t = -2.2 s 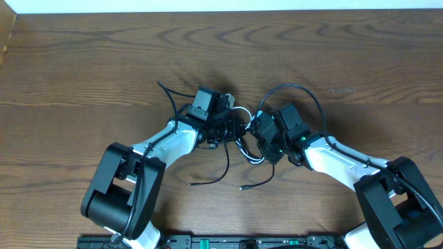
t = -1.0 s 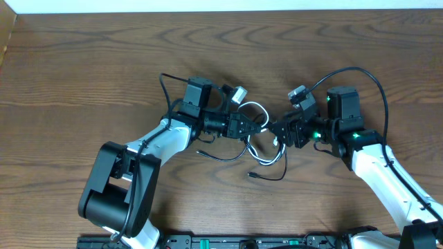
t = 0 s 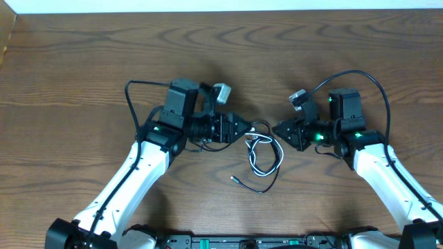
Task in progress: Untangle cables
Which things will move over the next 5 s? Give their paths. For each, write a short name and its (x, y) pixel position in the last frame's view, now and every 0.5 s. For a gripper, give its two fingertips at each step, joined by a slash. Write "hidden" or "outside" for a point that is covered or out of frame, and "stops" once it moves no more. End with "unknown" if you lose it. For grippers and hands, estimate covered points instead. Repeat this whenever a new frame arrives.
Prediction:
black cable: (252, 156) (253, 157) (254, 159) (254, 157) (253, 151) (252, 144) (253, 147) (255, 151) (256, 154) (256, 156) (257, 158)
white cable: (264, 152) (264, 154) (264, 155) (262, 153) (258, 146) (253, 138) (255, 143) (256, 148) (257, 154) (258, 159) (259, 164)
robot's left gripper: (236, 125)/(250, 127) (244, 155)/(257, 157) (248, 155)/(256, 156) (251, 148)/(252, 148) (241, 129)/(242, 130) (243, 131)/(244, 132) (248, 137)/(249, 138) (247, 140)/(248, 141) (252, 149)/(253, 150) stops
robot's right gripper: (273, 129)/(277, 127) (279, 126)/(288, 122) (280, 125)/(290, 122) (277, 125)/(293, 121) (266, 123)/(277, 116) (273, 123)/(278, 116) (266, 121)/(272, 118) (273, 119)/(283, 120) (274, 129)/(285, 131) (273, 142)/(283, 146) (273, 147)/(276, 147)

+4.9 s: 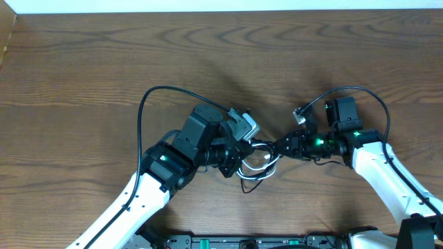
black cable: (257, 158) (256, 157) (258, 155) (257, 142) (256, 142) (255, 145) (269, 146) (280, 146) (291, 146) (297, 146) (298, 146)
white cable: (259, 164) (259, 164) (259, 165) (256, 149) (255, 148) (252, 149) (258, 150) (265, 151) (273, 153) stops
robot's left gripper: (252, 148)/(253, 149) (251, 150)/(252, 151) (250, 149)/(251, 150) (243, 139)/(245, 140) (243, 138)/(244, 139) (244, 135)/(245, 135) (248, 141)/(249, 141) (252, 146)/(254, 146) (263, 143)/(264, 143) (267, 148)/(268, 148) (267, 148)/(269, 148)
robot's right gripper: (271, 147)/(278, 149) (278, 134)/(282, 135) (277, 156)/(295, 159) (279, 166)/(298, 166) (269, 150)/(280, 148) (266, 147)/(274, 148) (271, 140)/(284, 142) (284, 146)/(299, 148) (283, 150)/(292, 152) (290, 155)/(297, 157) (284, 164)/(291, 166)

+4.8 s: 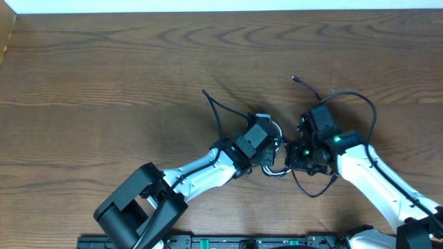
black cable: (298, 146) (298, 146) (298, 146) (298, 146) (298, 145) (298, 145) (296, 142) (295, 140) (291, 139) stops
white cable: (276, 154) (274, 154) (275, 154) (275, 154) (276, 154) (276, 154) (274, 153) (271, 151) (270, 149) stops
robot's left gripper: (267, 148)/(269, 148) (267, 149)/(268, 149) (266, 149)/(267, 149) (266, 149)/(267, 149) (265, 149)/(267, 149) (266, 149)/(267, 149) (265, 148)/(266, 148) (260, 145)/(261, 145) (255, 140)/(256, 140) stops
robot's right gripper: (285, 162)/(293, 164) (287, 162)/(293, 163) (282, 159)/(290, 161) (282, 153)/(288, 155) (282, 152)/(287, 152) (281, 154)/(287, 155) (282, 154)/(284, 154) (278, 153)/(278, 153) (294, 163)/(294, 163) (287, 145)/(296, 145) (278, 151)/(288, 149)

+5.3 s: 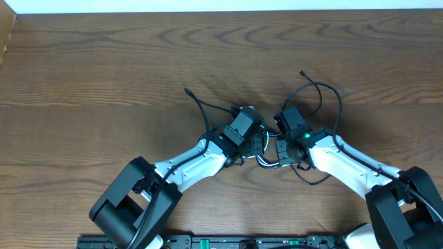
black cable: (291, 140) (285, 140) (276, 140) (273, 140) (276, 141) (277, 141) (278, 141) (278, 141) (280, 141) stops
white cable: (268, 150) (266, 153) (263, 158) (261, 161) (262, 159) (263, 158) (264, 159) (264, 159) (266, 160) stops
robot's left gripper: (257, 141)/(258, 141) (250, 146)/(252, 146) (226, 145)/(228, 145) (231, 143)/(233, 143) (237, 128)/(245, 128) (227, 139)/(240, 139) (228, 147)/(242, 146) (235, 146)/(241, 145) (238, 146)/(240, 145) (243, 150)/(247, 149) (244, 155)/(250, 153)
robot's right gripper: (285, 153)/(296, 151) (291, 152)/(304, 151) (322, 148)/(338, 150) (318, 143)/(334, 144) (281, 139)/(293, 138) (267, 147)/(278, 144) (266, 148)/(276, 145) (265, 146)/(275, 143) (266, 149)/(276, 145) (270, 151)/(279, 148) (271, 150)/(280, 147)

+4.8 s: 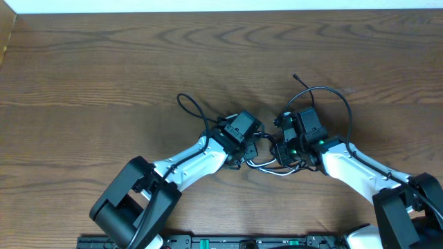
white cable: (269, 160) (269, 160) (265, 154) (253, 136) (246, 140) (244, 140) (245, 141) (245, 142) (247, 143) (252, 143) (260, 140)
robot's left gripper: (243, 154)/(249, 152) (247, 156)/(250, 155) (248, 148)/(249, 147) (244, 135)/(245, 134) (231, 122)/(232, 122) (222, 147)/(233, 141) (227, 155)/(240, 151) (231, 151)/(244, 147) (234, 153)/(243, 150) (248, 152)/(248, 152) (254, 142)/(255, 142)
robot's right gripper: (271, 150)/(280, 147) (271, 150)/(280, 147) (273, 145)/(276, 144) (271, 141)/(271, 141) (272, 141)/(272, 141) (271, 141)/(272, 140) (271, 141)/(272, 140) (271, 141)/(272, 140) (271, 141)/(272, 140) (270, 141)/(284, 136) (276, 140)/(297, 134)

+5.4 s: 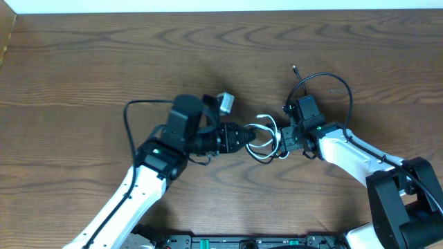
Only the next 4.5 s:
black cable: (281, 133) (275, 132) (273, 137) (265, 142) (270, 141) stops
white cable: (267, 138) (266, 136) (264, 136) (249, 147) (251, 145) (253, 143) (252, 143) stops
robot's left gripper: (254, 134)/(255, 134) (249, 120)/(249, 120) (244, 136)/(245, 135) (215, 157)/(219, 155) (209, 163)/(222, 159) (238, 164)/(250, 162) (257, 174)/(266, 173) (239, 182)/(248, 180) (209, 184)/(219, 181) (241, 149)/(249, 146)

